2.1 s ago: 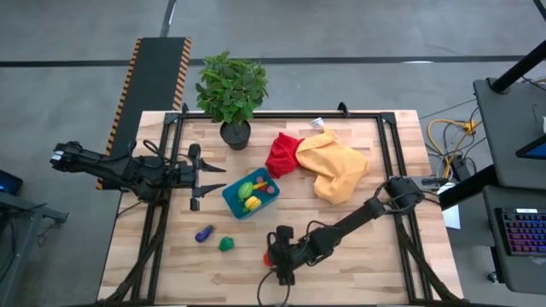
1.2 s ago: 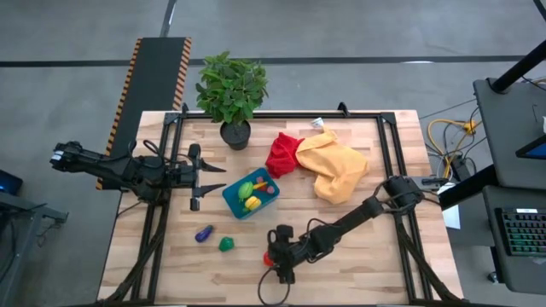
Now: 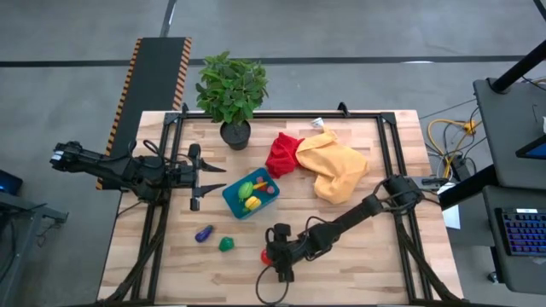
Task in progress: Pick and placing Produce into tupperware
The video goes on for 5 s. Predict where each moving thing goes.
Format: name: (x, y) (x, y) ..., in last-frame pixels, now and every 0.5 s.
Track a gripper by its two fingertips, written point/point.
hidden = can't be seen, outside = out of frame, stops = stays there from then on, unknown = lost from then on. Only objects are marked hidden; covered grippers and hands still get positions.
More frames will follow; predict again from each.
red toy tomato: (268, 256) (261, 223) (254, 190) (259, 187) (262, 190) (260, 195) (260, 195) (262, 195) stops
robot's right gripper: (269, 264)/(268, 249) (255, 243)/(255, 229) (253, 200)/(256, 186) (258, 193)/(262, 181) (266, 198)/(270, 186) (265, 199)/(270, 184) (253, 198)/(256, 182) (307, 204)/(306, 190) (342, 173)/(342, 166) (345, 176)/(345, 176) (340, 175)/(340, 175)

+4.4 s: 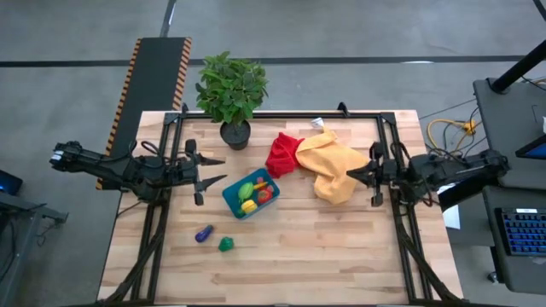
robot's left gripper: (225, 163)/(227, 174) (226, 163)/(228, 174) (231, 166)/(232, 176) (231, 152)/(235, 174) (215, 154)/(219, 176) (201, 172)/(207, 192) (192, 194)/(204, 210) (191, 210)/(203, 224) (203, 227)/(215, 241) (195, 230)/(207, 244) (196, 231)/(208, 245)

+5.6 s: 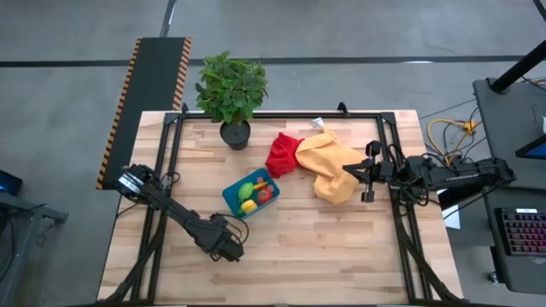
purple toy eggplant: hidden hidden hidden hidden (222, 192) (229, 190) (233, 195) (234, 197) (235, 198) hidden hidden
robot's left gripper: (197, 234)/(203, 241) (195, 232)/(199, 237) (194, 225)/(198, 231) (205, 210)/(210, 215) (217, 195)/(223, 200) (226, 193)/(231, 198) (228, 194)/(233, 199) (230, 194)/(235, 199) (229, 194)/(235, 200) (231, 194)/(238, 202) (241, 194)/(246, 205)

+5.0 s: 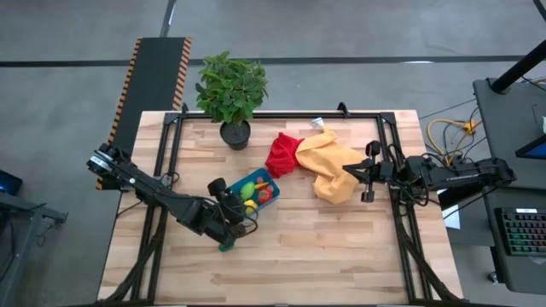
robot's left gripper: (241, 194)/(246, 205) (246, 200)/(254, 220) (235, 230)/(245, 244) (221, 235)/(234, 248) (218, 241)/(230, 255) (221, 241)/(232, 256) (223, 239)/(232, 254) (225, 241)/(231, 251) (221, 238)/(226, 247) (232, 213)/(238, 222) (245, 192)/(250, 202)

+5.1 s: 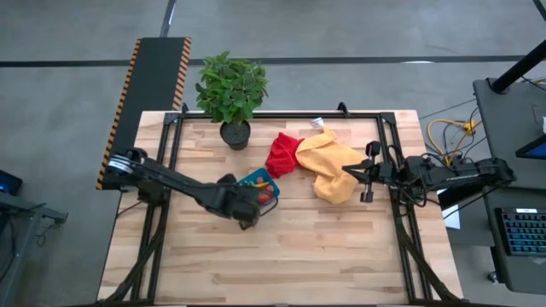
robot's left gripper: (244, 194)/(249, 203) (240, 197)/(245, 207) (240, 194)/(246, 208) (259, 187)/(262, 205) (282, 174)/(282, 196) (277, 162)/(277, 172) (236, 168)/(236, 168) (216, 173)/(216, 173) (210, 176)/(210, 176) (215, 179)/(215, 179) (216, 180)/(216, 180)

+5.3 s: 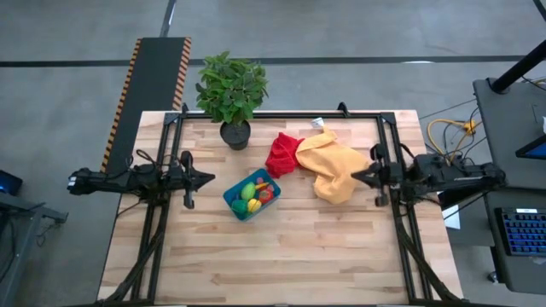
robot's right gripper: (348, 172)/(348, 172) (348, 182)/(348, 182) (343, 186)/(343, 186) (342, 183)/(342, 183) stops

